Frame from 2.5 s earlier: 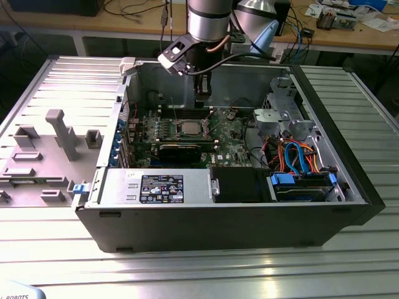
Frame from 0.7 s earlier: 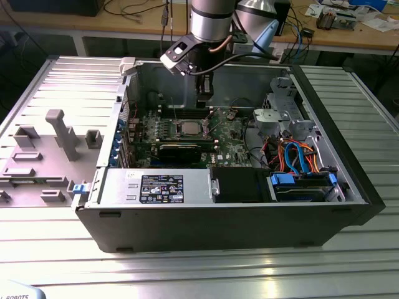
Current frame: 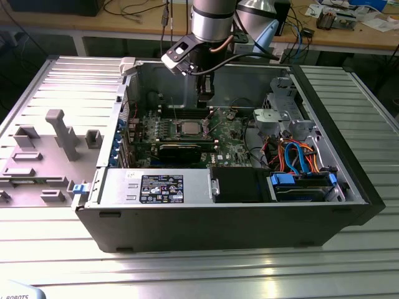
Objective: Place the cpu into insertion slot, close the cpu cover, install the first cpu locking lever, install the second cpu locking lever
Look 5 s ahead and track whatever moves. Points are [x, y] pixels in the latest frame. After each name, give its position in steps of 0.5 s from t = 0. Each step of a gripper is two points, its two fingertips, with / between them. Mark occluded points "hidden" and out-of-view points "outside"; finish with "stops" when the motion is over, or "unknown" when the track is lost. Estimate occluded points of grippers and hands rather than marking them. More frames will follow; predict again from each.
gripper: [201, 107]/[201, 107] [202, 107]/[202, 107] [202, 107]/[202, 107] [203, 107]/[203, 107] [205, 107]/[205, 107] [205, 107]/[205, 107] [206, 107]/[206, 107] [207, 107]/[207, 107] stops

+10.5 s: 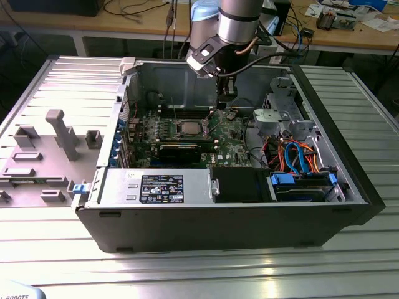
gripper: [221, 108]/[221, 108] [223, 110]/[223, 110] [224, 110]/[223, 110] [225, 110]/[225, 110] [228, 111]/[228, 110] [228, 111]/[228, 111] [228, 112]/[228, 112] [229, 114]/[229, 113] [228, 116]/[228, 116] [228, 117]/[228, 117] [224, 117]/[224, 117]

